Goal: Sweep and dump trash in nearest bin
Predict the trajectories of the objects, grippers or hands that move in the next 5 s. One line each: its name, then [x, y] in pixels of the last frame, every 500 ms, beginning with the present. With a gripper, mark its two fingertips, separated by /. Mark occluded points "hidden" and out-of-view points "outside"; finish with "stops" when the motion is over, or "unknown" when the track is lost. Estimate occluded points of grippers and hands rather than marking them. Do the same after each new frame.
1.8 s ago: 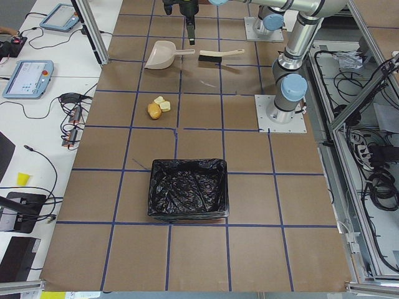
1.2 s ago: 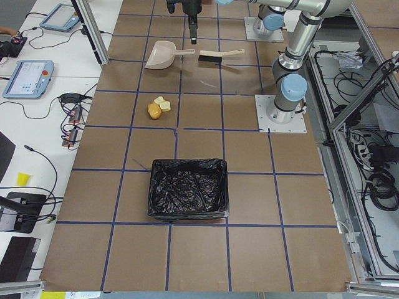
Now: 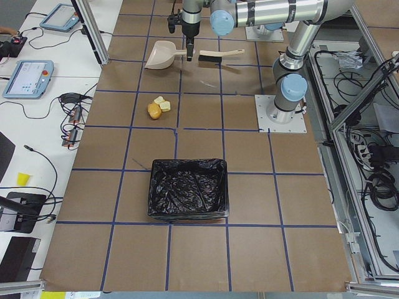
robot's left gripper: [189, 61]/[189, 49] [200, 50]/[200, 38] [201, 50]/[201, 37] [193, 55]/[194, 43] [189, 56]/[191, 44] [191, 58]/[195, 46] [190, 60]/[195, 48] [182, 60]/[185, 48] [186, 52]/[189, 42] [185, 52]/[189, 42] [186, 57]/[190, 47]
robot's right gripper: outside outside outside outside outside [211, 3]/outside [218, 16]/[219, 9] [222, 25]/[223, 18] [225, 33]/[226, 26] [226, 36]/[227, 28] [228, 38]/[229, 30]

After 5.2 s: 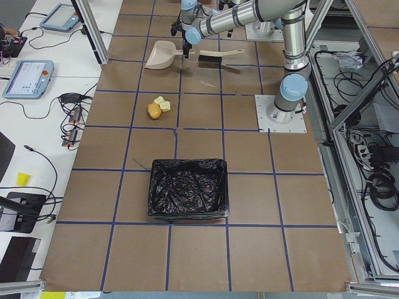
beige dustpan: [165, 54] [162, 52] [160, 49] [157, 52] [153, 60] [154, 74] [158, 93] [160, 109] [158, 119] [157, 130] [158, 131]
robot's left gripper: [187, 58]/[190, 49] [187, 58]/[189, 52] [185, 53]/[187, 50] [177, 54]/[179, 50] [174, 66]/[177, 62] [176, 81]/[181, 77] [177, 105]/[183, 102] [173, 129]/[180, 127] [165, 149]/[171, 147] [163, 152]/[169, 150] [161, 153]/[168, 151]
robot's right gripper: [228, 38]/[230, 31] [228, 38]/[230, 31] [228, 38]/[230, 31] [227, 41]/[229, 33] [228, 49]/[229, 41] [230, 53]/[230, 44] [230, 56]/[231, 47] [229, 59]/[231, 50] [229, 59]/[231, 51] [230, 59]/[231, 54] [230, 59]/[230, 56]

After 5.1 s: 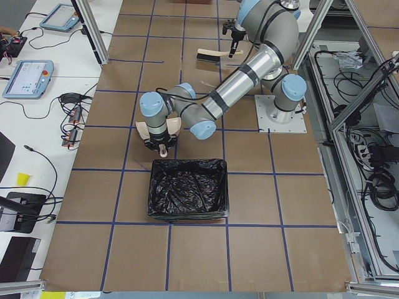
beige dustpan: [158, 131] [160, 130] [161, 128] [162, 127] [163, 127] [163, 126] [163, 126] [163, 126] [162, 125] [161, 122] [160, 120]
hand brush with black bristles: [215, 55] [205, 55] [196, 56] [186, 67] [177, 78] [171, 88] [174, 94] [177, 100] [174, 95] [170, 87] [165, 78]
orange-brown potato: hidden hidden hidden hidden hidden hidden hidden [150, 118] [150, 115] [149, 112] [148, 110]
robot's left gripper: [161, 152]/[167, 151] [159, 149]/[166, 149] [160, 148]/[166, 147] [161, 147]/[168, 147] [162, 147]/[168, 147] [162, 147]/[168, 147] [161, 147]/[168, 147] [161, 147]/[168, 147] [161, 148]/[167, 147] [159, 144]/[166, 144] [160, 142]/[166, 142]
robot's right gripper: [229, 58]/[230, 56] [223, 53]/[223, 51] [211, 57]/[211, 54] [197, 66]/[197, 62] [188, 78]/[188, 75] [184, 89]/[184, 86] [186, 95]/[185, 92] [189, 100]/[189, 97] [195, 104]/[195, 101] [193, 98]/[193, 95] [183, 80]/[184, 77]

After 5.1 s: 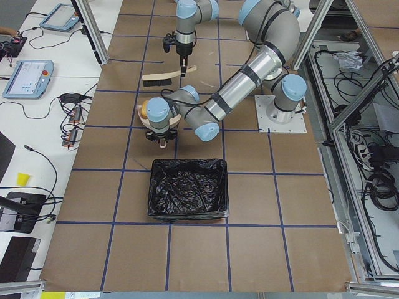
beige dustpan: [160, 120] [155, 111] [155, 111] [159, 117] [173, 139] [188, 164] [195, 179] [200, 192] [202, 198] [200, 187] [197, 176]
hand brush with black bristles: [165, 77] [175, 65] [192, 55] [207, 48] [212, 50] [211, 54] [210, 56] stops
orange-brown potato: [148, 109] [146, 110] [152, 116] [161, 125] [178, 147] [194, 172] [197, 177] [195, 176] [195, 176] hidden hidden
pale yellow food chunk: hidden [166, 96] [168, 105] [174, 117] [190, 136] [206, 161] [211, 171] [212, 178] [213, 182] hidden hidden
small pale yellow food chunk: hidden [152, 97] [154, 103] [160, 113] [174, 135] [188, 160] hidden hidden hidden hidden hidden
robot's left gripper: [160, 142]/[167, 141] [162, 140]/[169, 138] [165, 140]/[171, 137] [175, 148]/[181, 145] [199, 170]/[206, 166] [221, 195]/[227, 189] [229, 214]/[235, 209] [230, 220]/[237, 215] [229, 220]/[237, 215] [227, 219]/[235, 214] [224, 200]/[232, 195]
robot's right gripper: [182, 77]/[182, 74] [190, 65]/[190, 62] [206, 52]/[206, 49] [224, 45]/[224, 42] [228, 49]/[227, 46] [226, 53]/[225, 51] [225, 56]/[224, 53] stops

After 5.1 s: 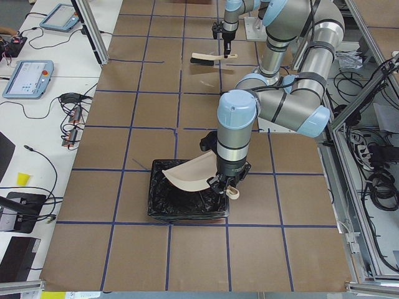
beige dustpan: [196, 174] [181, 151] [166, 128] [151, 105] [151, 89] [151, 74] [153, 62] [155, 55] stops
robot's left gripper: [223, 194]/[231, 189] [193, 159]/[202, 156] [177, 141]/[185, 138] [172, 122]/[178, 118] [170, 103]/[175, 99] [171, 82]/[175, 78] [174, 66]/[177, 62] [178, 58]/[180, 54] [180, 58]/[181, 54] [180, 57]/[181, 53] [179, 56]/[181, 47]
robot's right gripper: [225, 59]/[224, 56] [223, 58]/[222, 54] [212, 48]/[211, 39] [206, 33]/[206, 24] [202, 13]/[203, 4] outside outside outside outside outside outside

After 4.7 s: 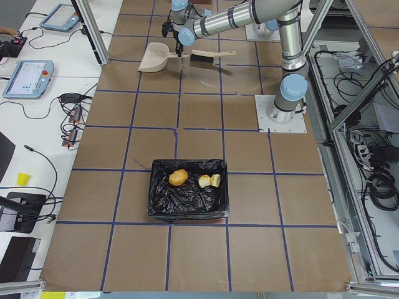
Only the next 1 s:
robot's left gripper: [180, 57]/[181, 52] [177, 56]/[179, 45] [180, 55]/[182, 43]

